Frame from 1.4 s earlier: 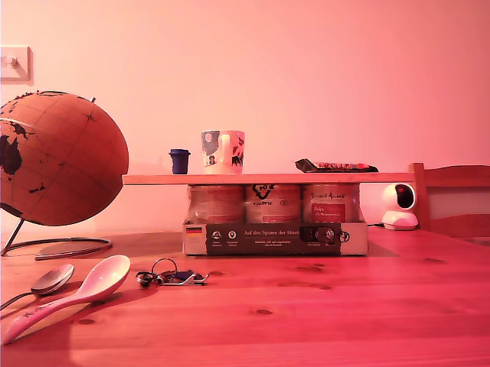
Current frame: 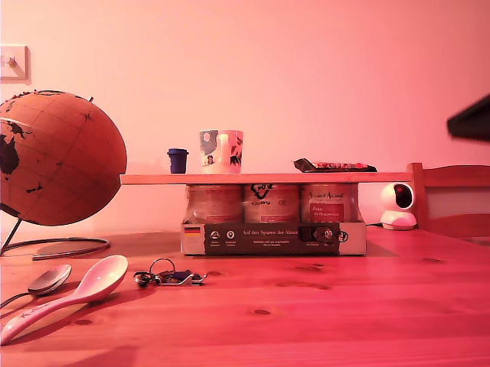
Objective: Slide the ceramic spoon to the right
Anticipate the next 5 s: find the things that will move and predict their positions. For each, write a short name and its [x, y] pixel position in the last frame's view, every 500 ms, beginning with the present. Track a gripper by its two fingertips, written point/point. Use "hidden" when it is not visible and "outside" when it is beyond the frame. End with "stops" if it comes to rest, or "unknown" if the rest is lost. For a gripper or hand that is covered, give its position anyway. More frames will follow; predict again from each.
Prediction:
white ceramic spoon: [75, 295] [75, 295] [75, 295] [75, 295] [75, 295] [106, 296] [145, 297] [184, 299] [235, 300] [288, 301] [337, 302]
left black gripper: outside outside [31, 245]/[61, 237] [30, 283]/[64, 280] [39, 307]/[73, 313] [79, 311]/[107, 317] [126, 311]/[147, 317] [173, 312]/[187, 316] [224, 310]/[237, 311] [277, 308]/[290, 306] [324, 307]/[338, 302]
right black gripper: [448, 122]/[449, 134] [443, 133]/[446, 147] [445, 141]/[448, 155] stops

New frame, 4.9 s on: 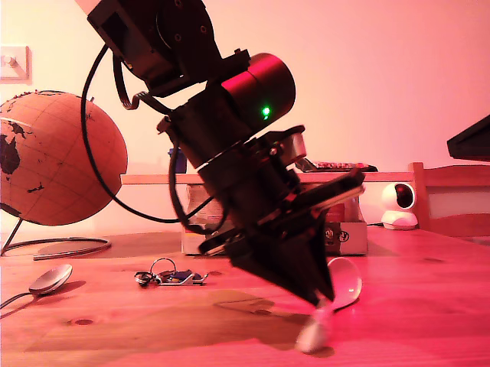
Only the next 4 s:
white ceramic spoon: [332, 302] [358, 304] stops
left black gripper: [318, 307]/[332, 301] [344, 307]/[361, 304] [325, 281]/[341, 276] [247, 196]/[258, 192] [178, 123]/[183, 121] [89, 116]/[95, 112] [36, 112]/[43, 107] outside outside

